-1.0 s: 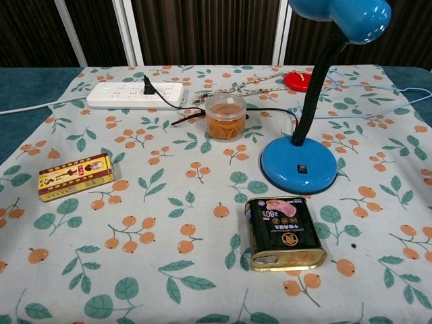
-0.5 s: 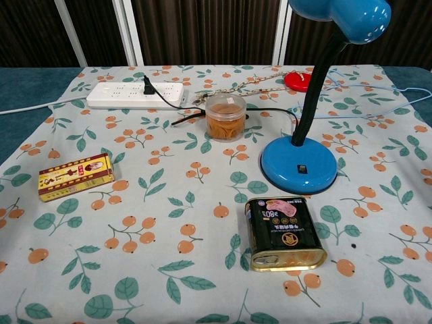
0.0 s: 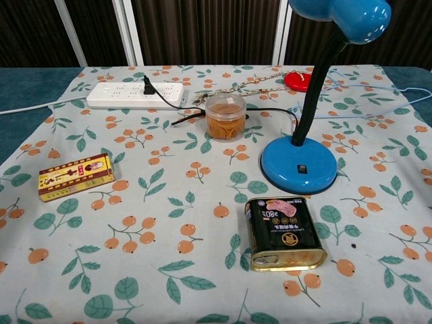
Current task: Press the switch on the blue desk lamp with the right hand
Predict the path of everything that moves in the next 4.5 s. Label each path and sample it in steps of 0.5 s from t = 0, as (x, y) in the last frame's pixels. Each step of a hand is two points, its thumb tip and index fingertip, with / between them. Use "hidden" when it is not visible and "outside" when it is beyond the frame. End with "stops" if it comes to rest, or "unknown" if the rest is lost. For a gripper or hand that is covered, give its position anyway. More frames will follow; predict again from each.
right robot hand: outside outside (397, 188)/(350, 145) (343, 194)/(300, 159) (337, 196)/(297, 165) (342, 195)/(301, 163) (342, 200)/(300, 167) (342, 200)/(300, 167) (353, 181)/(313, 145) (370, 154)/(334, 111)

